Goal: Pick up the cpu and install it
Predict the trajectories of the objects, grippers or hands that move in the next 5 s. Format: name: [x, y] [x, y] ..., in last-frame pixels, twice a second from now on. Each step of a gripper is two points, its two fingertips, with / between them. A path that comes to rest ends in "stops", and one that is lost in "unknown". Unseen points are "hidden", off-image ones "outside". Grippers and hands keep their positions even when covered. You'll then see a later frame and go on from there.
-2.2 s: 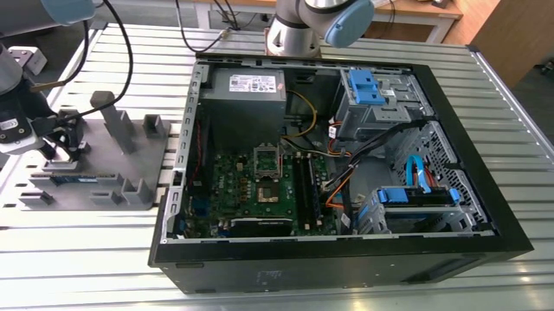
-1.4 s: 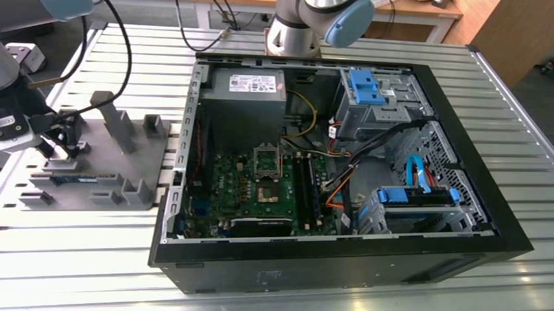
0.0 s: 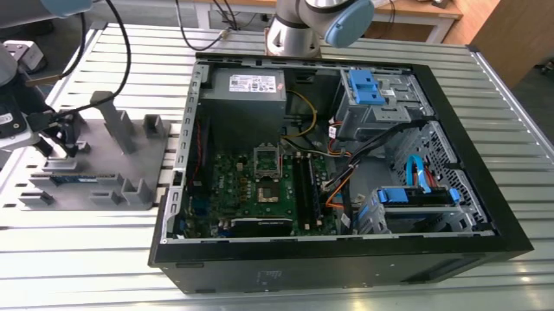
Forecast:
silver CPU chip: [60, 150] [57, 147] [53, 143] [48, 138] [45, 134] [42, 131] [42, 131] [40, 130] [39, 128] stops
gripper: [76, 162]/[55, 162] [74, 159]/[52, 159] [70, 154]/[48, 155] [66, 149]/[43, 150] [62, 145]/[39, 145] [60, 143]/[37, 143] [60, 143]/[37, 143] [59, 141]/[35, 142] stops

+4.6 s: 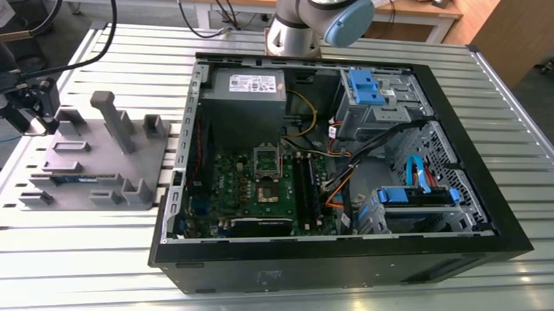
silver CPU chip: [37, 127] [37, 127] [36, 126] [36, 125] [35, 124] [35, 124] [33, 122] [31, 120] [28, 117] [26, 114] [23, 111]
gripper: [57, 139]/[33, 139] [56, 138]/[32, 139] [56, 138]/[32, 138] [55, 137]/[31, 137] [54, 136]/[30, 137] [54, 136]/[30, 136] [51, 133]/[27, 133] [51, 133]/[27, 133] [50, 132]/[26, 132] [47, 128]/[22, 129] [43, 124]/[18, 124]

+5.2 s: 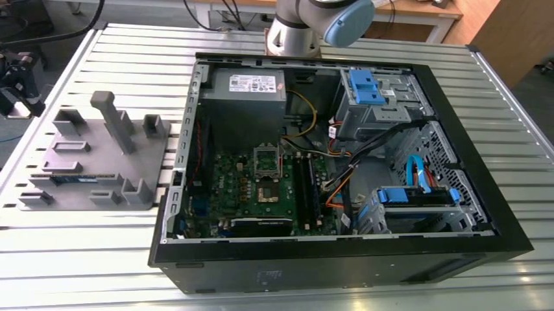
silver CPU chip: [22, 110] [16, 105] [10, 98] [6, 92] [5, 90] [4, 90] [4, 89] stops
gripper: [42, 122]/[16, 123] [39, 119]/[13, 119] [31, 110]/[4, 110] [27, 105]/outside [26, 104]/outside [25, 103]/outside [25, 103]/outside [25, 103]/outside stops

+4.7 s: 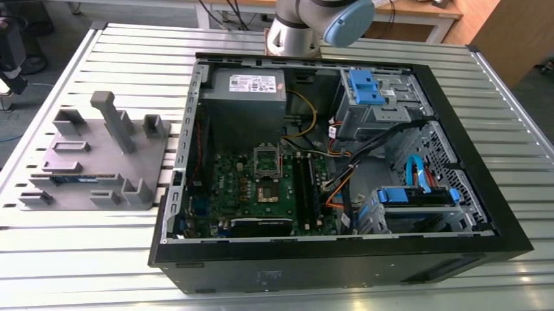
gripper: [23, 100]/outside [22, 99]/outside [21, 98]/outside [21, 98]/outside [20, 97]/outside [18, 94]/outside [15, 92]/outside stops

